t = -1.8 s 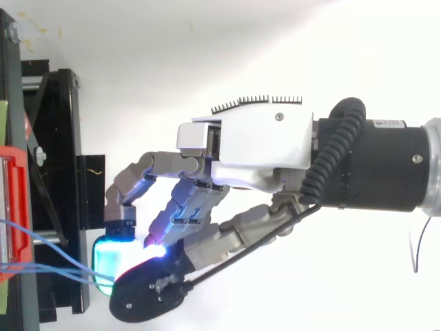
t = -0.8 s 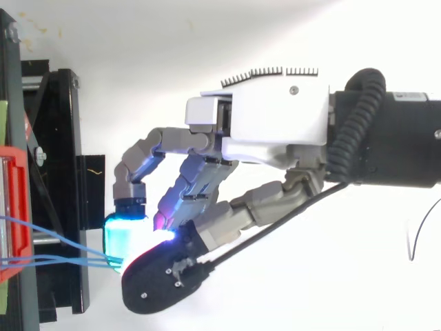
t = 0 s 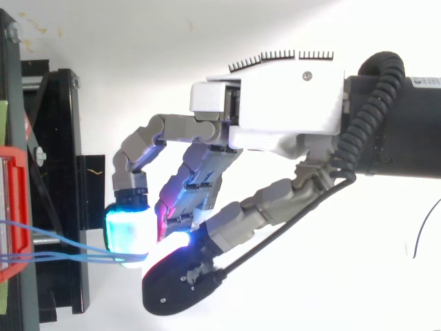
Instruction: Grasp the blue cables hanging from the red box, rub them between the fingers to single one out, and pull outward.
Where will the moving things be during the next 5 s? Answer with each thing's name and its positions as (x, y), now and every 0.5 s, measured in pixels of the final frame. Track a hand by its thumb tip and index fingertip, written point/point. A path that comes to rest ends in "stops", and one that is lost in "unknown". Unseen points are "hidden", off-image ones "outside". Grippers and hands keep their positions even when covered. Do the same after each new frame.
five-fingered robot hand: (147, 290)/(131, 263) (161, 299)/(132, 267) (153, 296)/(137, 269) (150, 294)/(140, 269) (157, 296)/(142, 269) (158, 303)/(146, 271) (148, 292)/(146, 272) (151, 291)/(147, 272) (154, 290)/(147, 271) (162, 291)/(147, 271) (169, 300)/(147, 272)

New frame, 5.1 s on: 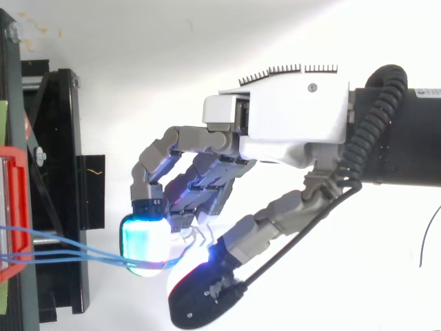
thin blue cable: (110, 252) (111, 252) (113, 250) (112, 250) (113, 250) (114, 246) (114, 241) (114, 236) (114, 230) (115, 232) (115, 239)
thin blue cable: (109, 259) (110, 259) (110, 259) (110, 256) (111, 257) (112, 251) (112, 244) (112, 239) (112, 233) (112, 236) (113, 244)
thin blue cable: (107, 261) (108, 261) (108, 261) (107, 273) (109, 267) (110, 257) (111, 250) (111, 247) (111, 245) (112, 249) (112, 255)
five-fingered robot hand: (170, 302)/(147, 272) (163, 304)/(151, 272) (159, 301)/(152, 271) (165, 305)/(157, 272) (164, 304)/(158, 273) (156, 298)/(157, 273) (150, 293)/(156, 273) (145, 285)/(154, 271) (139, 274)/(152, 267) (141, 275)/(152, 267) (149, 283)/(152, 269)

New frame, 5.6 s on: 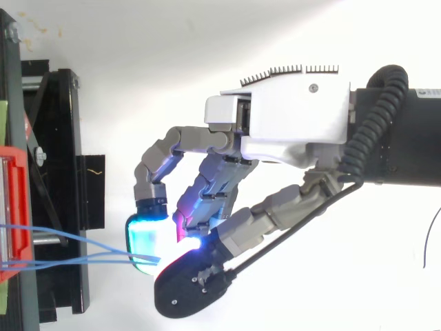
thin blue cable: (116, 248) (117, 241) (137, 254) (137, 255) (138, 264) (136, 269) (136, 269) (136, 272) (140, 274) (145, 276) (150, 277)
thin blue cable: (114, 254) (115, 246) (135, 255) (135, 253) (121, 266) (86, 243) (85, 232) stops
thin blue cable: (113, 262) (114, 258) (135, 263) (135, 263) (114, 269) (72, 248) (83, 239) stops
five-fingered robot hand: (158, 292)/(152, 272) (158, 281)/(155, 265) (193, 285)/(194, 273) (191, 276)/(204, 274) (198, 292)/(209, 279) (206, 297)/(207, 281) (203, 294)/(207, 281) (190, 284)/(201, 283) (182, 257)/(201, 287) (173, 230)/(200, 292) (166, 205)/(200, 296)

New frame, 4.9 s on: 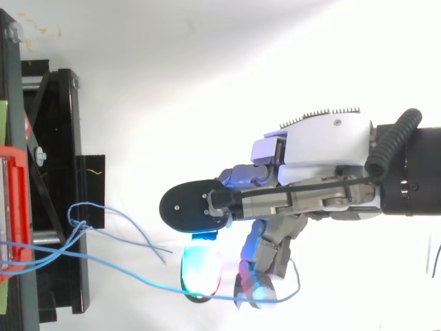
thin blue cable: (149, 277) (154, 274) (156, 276) (152, 278) (149, 280) (144, 282) (142, 280) (140, 277) (138, 274) (136, 276) (124, 263)
five-fingered robot hand: (166, 209)/(200, 296) (166, 192)/(203, 297) (171, 236)/(205, 302) (170, 234)/(203, 301) (171, 240)/(201, 301) (176, 277)/(198, 302) (177, 293)/(194, 305) (178, 303)/(189, 309) (178, 314)/(185, 312) (174, 317)/(179, 313) (148, 303)/(150, 290)

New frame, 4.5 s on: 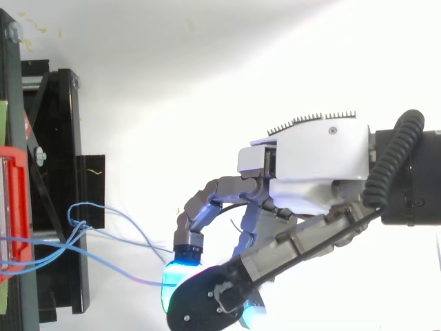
thin blue cable: (136, 276) (124, 263) (118, 241) (120, 229) (131, 215) (131, 198) (131, 197) (131, 197) (131, 200) (132, 203) (133, 209)
five-fingered robot hand: (174, 317)/(179, 313) (148, 303)/(150, 290) (134, 287)/(139, 274) (132, 281)/(139, 271) (154, 263)/(158, 247) (158, 224)/(167, 218) (155, 213)/(169, 213) (152, 203)/(172, 209) (156, 208)/(172, 207) (165, 226)/(172, 208) (172, 226)/(180, 212)

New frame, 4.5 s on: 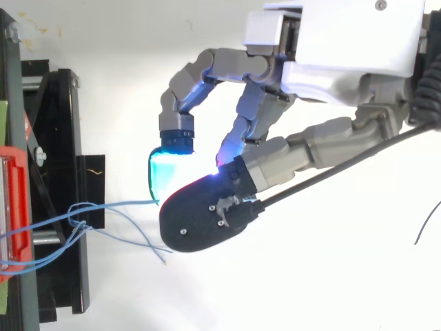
thin blue cable: (132, 203) (133, 209) (134, 214) (133, 218) (127, 215) (120, 214) (116, 217) stops
five-fingered robot hand: (165, 226)/(172, 208) (172, 226)/(180, 212) (179, 226)/(188, 217) (182, 229)/(192, 223) (173, 237)/(181, 231) (160, 246)/(165, 240) (153, 249)/(156, 243) stops

